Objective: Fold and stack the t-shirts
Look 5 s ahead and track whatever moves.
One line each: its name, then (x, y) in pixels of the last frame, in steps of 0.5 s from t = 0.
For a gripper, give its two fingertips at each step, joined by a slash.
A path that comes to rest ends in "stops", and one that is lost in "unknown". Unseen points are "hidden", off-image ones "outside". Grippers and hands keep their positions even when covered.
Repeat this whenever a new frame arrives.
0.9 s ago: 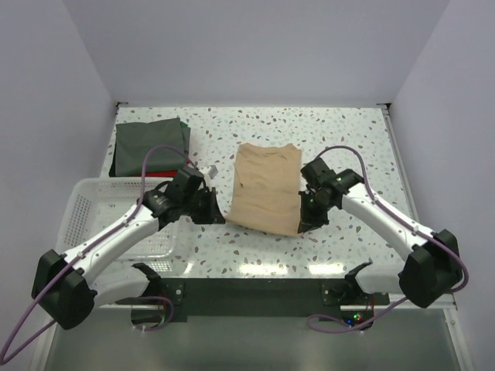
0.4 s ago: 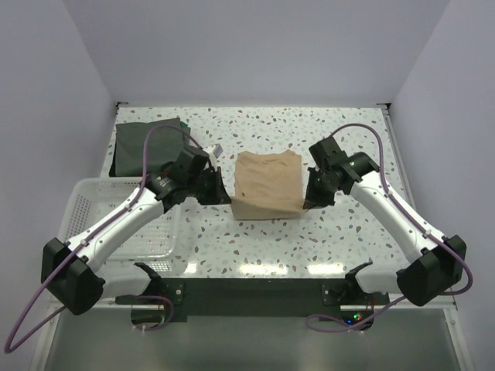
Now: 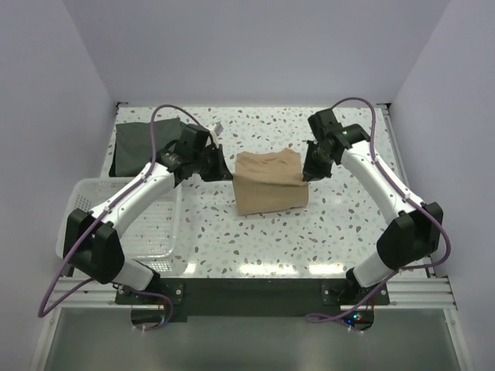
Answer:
tan t-shirt: (270, 182) (271, 179) (272, 175) (272, 175) (272, 174) (272, 174) (272, 174) (272, 174) (269, 175) (264, 176) (254, 174)
robot's left gripper: (232, 178)/(232, 178) (234, 159)/(234, 159) (237, 153)/(237, 153) (235, 153)/(236, 153) (224, 154)/(237, 151) (226, 181)/(238, 177) (229, 180)/(241, 175) (233, 178)/(245, 172) (251, 177)/(259, 174) (249, 176)/(250, 176) (233, 173)/(235, 173)
robot's right gripper: (306, 179)/(306, 179) (303, 159)/(303, 159) (303, 153)/(303, 153) (299, 155)/(301, 155) (293, 145)/(311, 149) (268, 177)/(287, 180) (268, 185)/(285, 187) (266, 185)/(284, 187) (266, 186)/(284, 188) (265, 187)/(283, 189) (268, 192)/(286, 193)

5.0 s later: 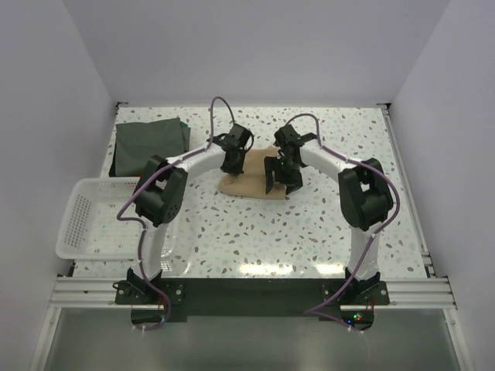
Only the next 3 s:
tan t-shirt: (255, 174) (237, 166) (217, 155) (200, 139) (184, 124) (166, 131) (152, 144)
robot's left gripper: (234, 173)/(235, 173) (220, 156)/(221, 157) (208, 135)/(209, 135) (194, 120)/(195, 121) (171, 106)/(172, 106) (155, 115)/(156, 115) (94, 129)/(125, 125)
robot's right gripper: (267, 192)/(286, 193) (271, 195)/(290, 196) (272, 199)/(290, 199) (272, 204)/(291, 205) (273, 207)/(292, 207) (273, 205)/(292, 205) (274, 203)/(294, 203)

